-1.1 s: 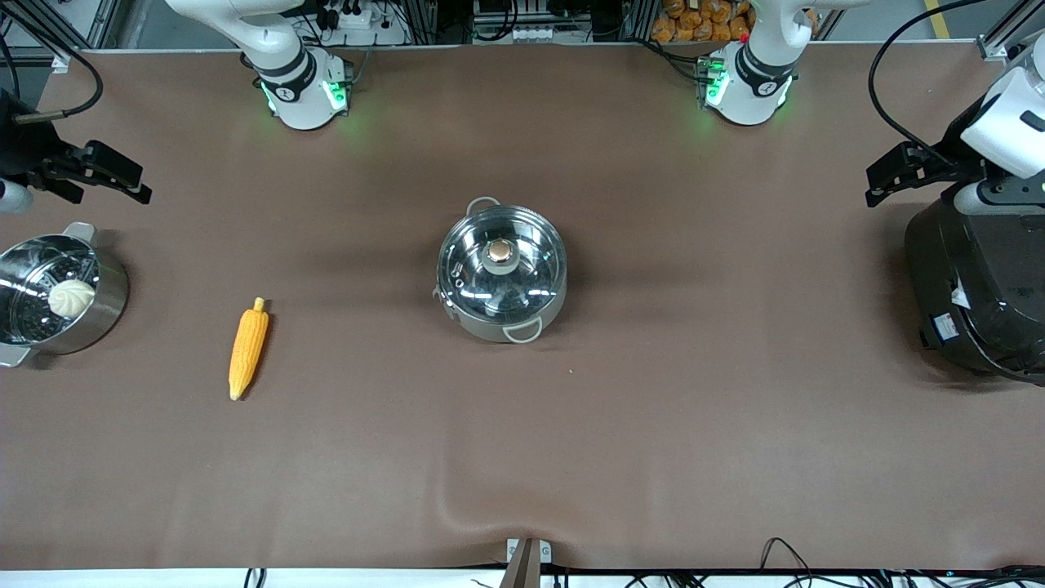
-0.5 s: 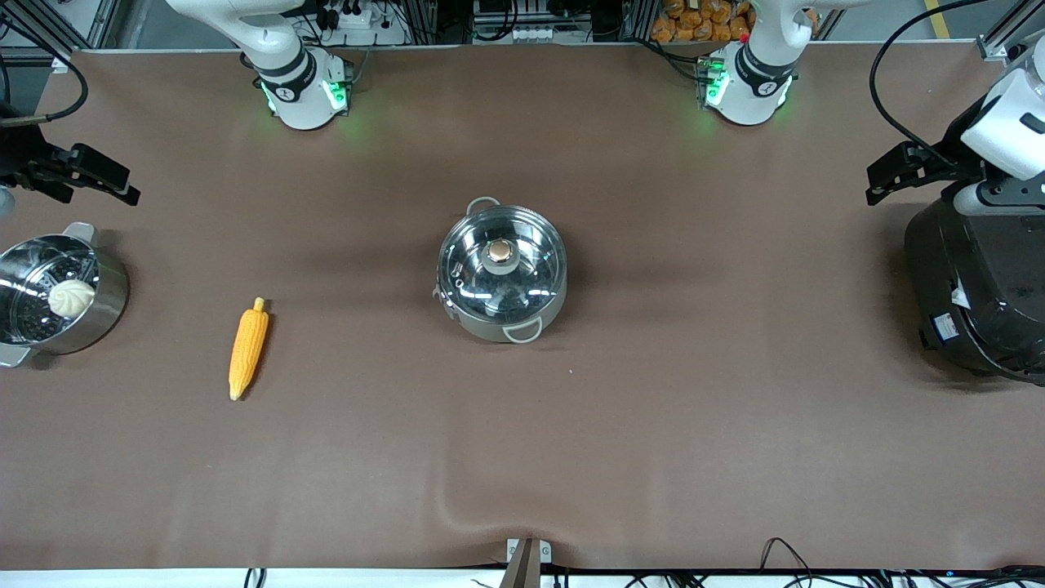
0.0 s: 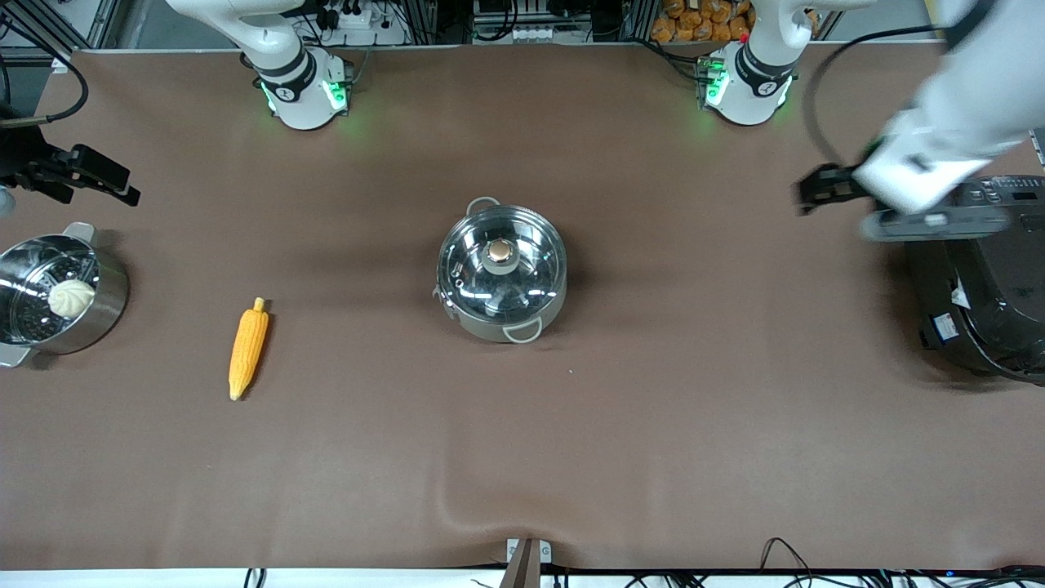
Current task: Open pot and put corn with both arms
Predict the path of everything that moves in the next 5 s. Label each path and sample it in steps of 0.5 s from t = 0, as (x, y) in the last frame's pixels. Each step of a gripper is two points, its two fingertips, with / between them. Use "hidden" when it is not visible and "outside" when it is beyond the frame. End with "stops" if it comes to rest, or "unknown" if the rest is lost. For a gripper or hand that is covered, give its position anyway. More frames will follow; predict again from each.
glass pot lid: (501, 263) (501, 263) (501, 263) (501, 263) (501, 263) (501, 263) (504, 263) (512, 263) (646, 274) (728, 282) (758, 286)
yellow corn cob: (248, 348) (248, 348) (248, 348) (248, 348) (248, 348) (248, 348) (248, 349) (247, 351) (237, 351) (266, 330) (330, 291)
robot's left gripper: (799, 211)/(865, 208) (595, 247)/(651, 231) (503, 259)/(548, 235) (482, 260)/(520, 232) (486, 261)/(519, 237) (488, 261)/(517, 239) (490, 262)/(510, 247) (497, 260)/(517, 244) (622, 262)/(647, 245) (762, 292)/(789, 283) (778, 287)/(801, 281)
robot's right gripper: (74, 197)/(135, 199) (92, 229)/(151, 232) (141, 299)/(194, 302) (187, 322)/(235, 324) (215, 329)/(259, 330) (214, 336)/(257, 337) (222, 338)/(261, 339) (236, 341)/(256, 341) (234, 348)/(253, 348) (225, 320)/(247, 320) (308, 280)/(329, 283)

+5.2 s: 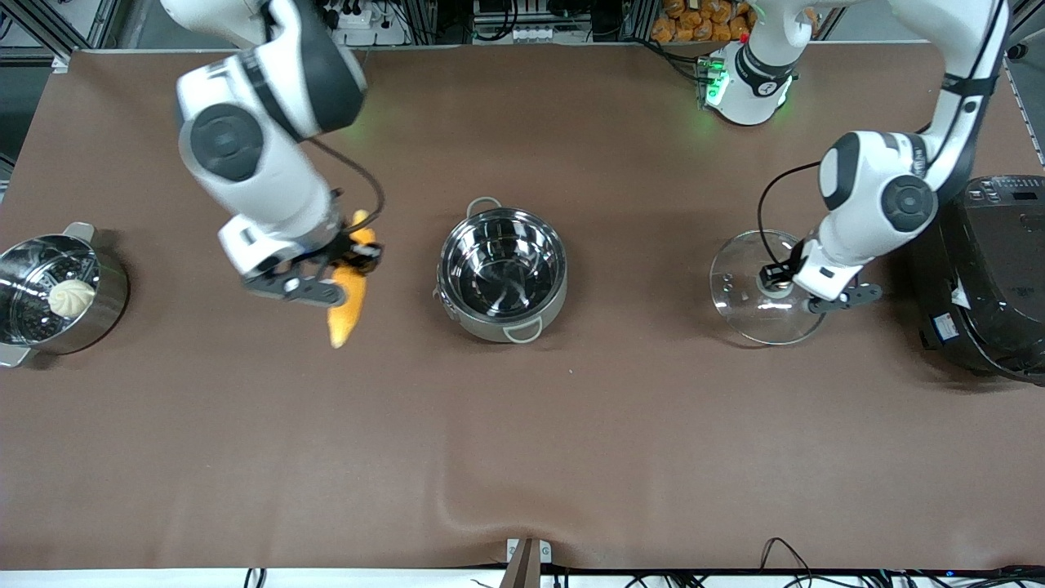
yellow corn cob: (349, 279) (429, 258) (487, 258) (501, 265) stops
robot's left gripper: (767, 284)/(789, 279) (752, 282)/(773, 277) (780, 291)/(821, 279) (838, 276)/(889, 261) (876, 242)/(935, 227) (888, 223)/(953, 214) (913, 219)/(980, 211) (908, 216)/(976, 209) (905, 217)/(973, 210) (903, 217)/(971, 210) (903, 207)/(971, 200)
robot's right gripper: (342, 267)/(362, 270) (425, 237)/(444, 241) (487, 246)/(505, 250) (494, 251)/(511, 255) (474, 257)/(520, 266) (401, 253)/(453, 271) (155, 224)/(218, 233) (35, 219)/(102, 221) (29, 225)/(91, 229) (57, 235)/(119, 238) (79, 227)/(139, 230)

